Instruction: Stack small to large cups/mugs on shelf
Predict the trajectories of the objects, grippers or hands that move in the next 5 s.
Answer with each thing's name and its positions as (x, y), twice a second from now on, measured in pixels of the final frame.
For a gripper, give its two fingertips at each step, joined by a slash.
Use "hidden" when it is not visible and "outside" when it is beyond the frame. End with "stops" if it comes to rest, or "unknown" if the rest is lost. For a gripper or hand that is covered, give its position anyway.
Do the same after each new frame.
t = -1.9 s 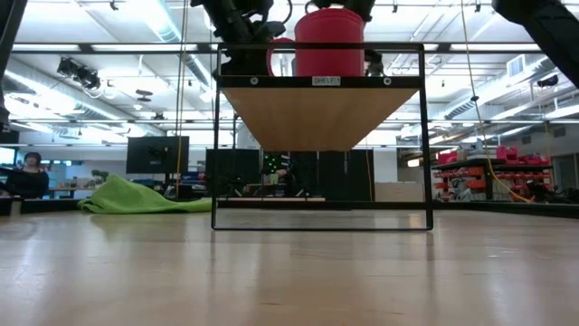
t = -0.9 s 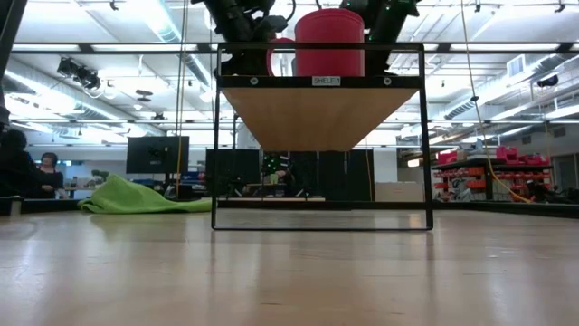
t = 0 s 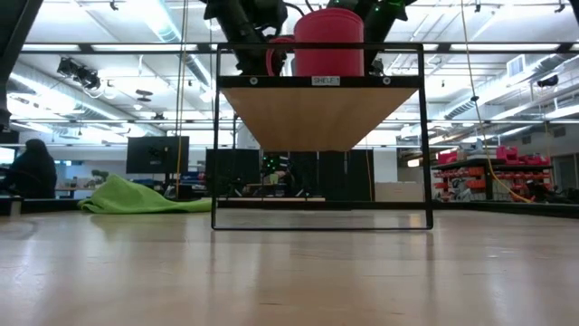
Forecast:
robot's left gripper: (273, 108)/(279, 105) (272, 109)/(277, 106) (252, 92)/(257, 89) (222, 62)/(226, 59) (203, 102)/(206, 101) (209, 104)/(211, 104) (212, 104)/(213, 103) (211, 103)/(212, 102) (198, 53)/(199, 52) outside outside
robot's right gripper: (335, 107)/(335, 107) (335, 107)/(335, 107) (362, 95)/(362, 95) (376, 65)/(376, 65) (378, 82)/(378, 82) (367, 76)/(367, 76) (359, 76)/(359, 76) (371, 64)/(372, 64) outside outside outside

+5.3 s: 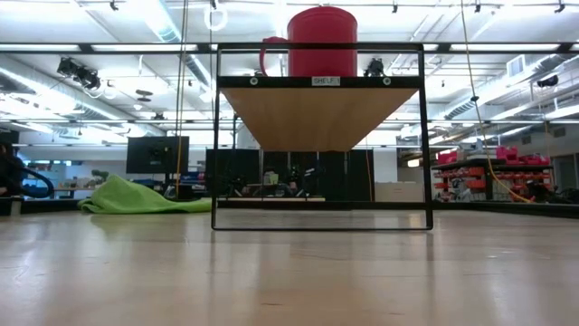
robot's left gripper: outside outside outside outside outside outside outside outside (35, 14)/(27, 10) stops

